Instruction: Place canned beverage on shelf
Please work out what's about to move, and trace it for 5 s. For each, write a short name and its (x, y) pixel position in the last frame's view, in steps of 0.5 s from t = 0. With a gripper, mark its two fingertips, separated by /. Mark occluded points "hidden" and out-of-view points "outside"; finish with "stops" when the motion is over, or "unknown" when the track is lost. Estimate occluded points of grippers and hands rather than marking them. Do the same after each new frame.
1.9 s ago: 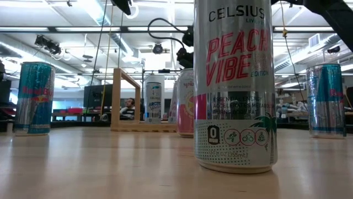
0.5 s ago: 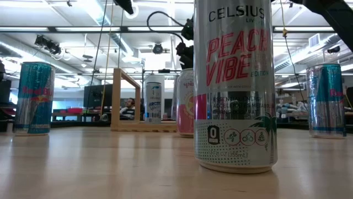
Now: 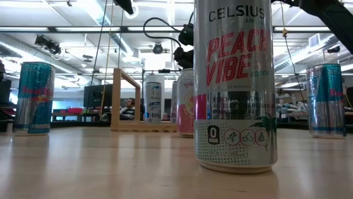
robot's right gripper: (178, 90)/(183, 91) (177, 89)/(182, 90) (178, 90)/(183, 90) (176, 88)/(180, 89) (175, 87)/(180, 87) (174, 85)/(179, 85) (172, 80)/(177, 80) (181, 68)/(185, 70) (186, 39)/(190, 47) (181, 13)/(181, 34) (195, 24)/(192, 41)

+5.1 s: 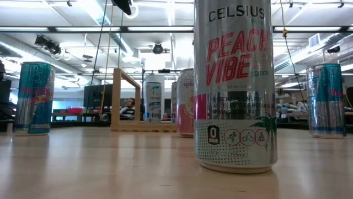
pink Spindrift can: (195, 103) (195, 103) (195, 103) (195, 103) (195, 100) (194, 92) (194, 85) (202, 82) hidden hidden hidden
robot's right gripper: (198, 32)/(195, 47) (198, 58)/(195, 68) (198, 70)/(195, 81) (196, 81)/(193, 90) (194, 84)/(192, 93) (193, 85)/(193, 93) (188, 68)/(190, 74) (196, 67)/(199, 72) (198, 72)/(201, 78) (201, 83)/(206, 88) (200, 86)/(206, 89)

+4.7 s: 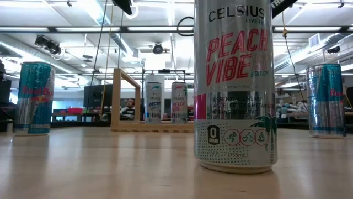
robot's right gripper: (202, 86)/(207, 90) (199, 83)/(205, 87) (200, 91)/(206, 96) (201, 93)/(206, 96) (199, 93)/(204, 95) (198, 99)/(202, 101) (199, 98)/(203, 101) (197, 96)/(201, 99) (196, 87)/(201, 90) (210, 53)/(213, 61) (233, 46)/(236, 57)

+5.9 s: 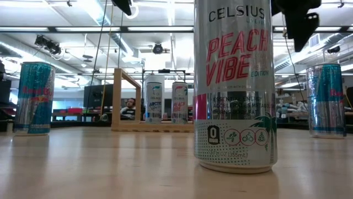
blue Red Bull can: (326, 101) (326, 101) (326, 101) (326, 101) (326, 101) (298, 77) (261, 54) hidden hidden hidden hidden
robot's right gripper: (291, 41)/(298, 53) (310, 42)/(317, 51) (328, 68)/(330, 73) (327, 83)/(330, 84) (328, 82)/(329, 85) (305, 58)/(308, 66) (263, 34)/(268, 45) (232, 44)/(238, 49) (221, 64)/(228, 67) (219, 75)/(227, 76) (219, 83)/(228, 83)

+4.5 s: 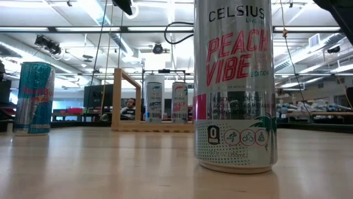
robot's right gripper: (219, 75)/(227, 76) (219, 83)/(228, 83) (218, 86)/(227, 87) (218, 88)/(228, 89) (220, 93)/(229, 93) (219, 96)/(229, 96) (219, 97)/(229, 96) (220, 97)/(232, 96) (221, 97)/(233, 96) (218, 90)/(230, 90) (219, 74)/(230, 75)

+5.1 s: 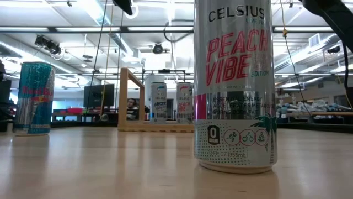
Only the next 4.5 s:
blue Red Bull can: (35, 99) (35, 99) (35, 99) (35, 99) (35, 99) (35, 99) (39, 97) (46, 91) (54, 85) (109, 53)
robot's left gripper: (131, 15)/(127, 1) (119, 18)/(114, 3) (94, 33)/(90, 19) (85, 29)/(82, 12) (54, 48)/(53, 37) (40, 76)/(37, 68) (43, 82)/(39, 74) (43, 81)/(39, 75) (61, 70)/(53, 59) (109, 40)/(106, 27)
robot's right gripper: (217, 70)/(227, 71) (215, 44)/(223, 47) (225, 8)/(233, 16) outside/(233, 2) outside outside/(234, 8) (229, 3)/(234, 11) (229, 3)/(234, 11) (229, 2)/(234, 11) outside/(226, 5)

